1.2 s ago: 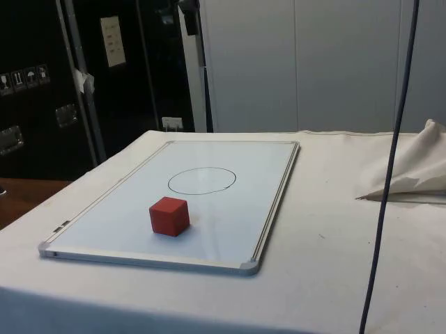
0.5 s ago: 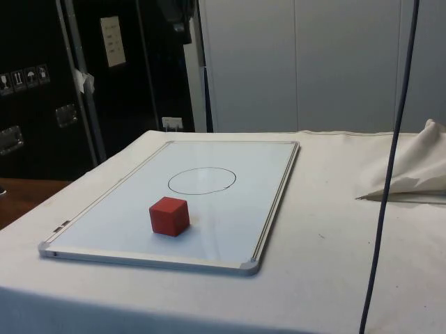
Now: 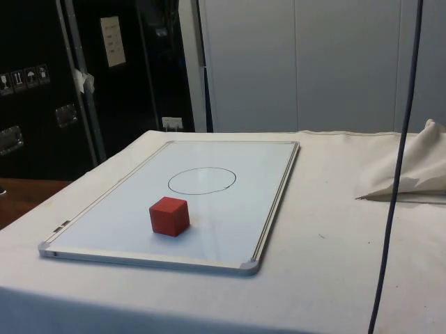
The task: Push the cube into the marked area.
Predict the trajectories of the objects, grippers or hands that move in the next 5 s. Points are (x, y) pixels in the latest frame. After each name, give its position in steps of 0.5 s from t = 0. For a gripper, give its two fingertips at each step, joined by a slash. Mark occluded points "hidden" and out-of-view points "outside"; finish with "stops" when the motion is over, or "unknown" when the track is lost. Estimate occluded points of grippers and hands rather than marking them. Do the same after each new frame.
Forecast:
red cube: (169, 216) (169, 216) (169, 216) (169, 216) (169, 216) (169, 216) (169, 216) (171, 215) (176, 211) (174, 206) (168, 202)
black robot gripper: (164, 52)/(167, 51) (154, 76)/(157, 75) (144, 100)/(147, 98) (145, 129)/(148, 127) (146, 160)/(149, 158) (146, 193)/(149, 191) (150, 223)/(152, 221) (165, 234)/(168, 232) (175, 227)/(177, 225) (173, 223)/(176, 221) (158, 221)/(162, 219)

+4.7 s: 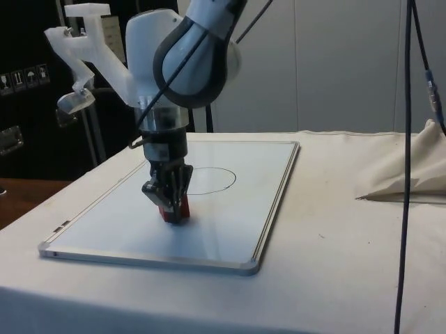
red cube: (173, 205) (164, 200) (164, 200) (164, 200) (166, 197) (167, 193) (163, 189) (170, 183) (177, 177) (183, 173) (185, 170)
black robot gripper: (172, 221)/(176, 219) (149, 221)/(153, 219) (149, 221)/(153, 219) (149, 221)/(153, 219) (162, 205)/(166, 202) (168, 202)/(171, 201) (158, 194)/(162, 193) (165, 187)/(169, 186) (173, 181)/(176, 180) (178, 174)/(182, 173) (176, 161)/(180, 159)

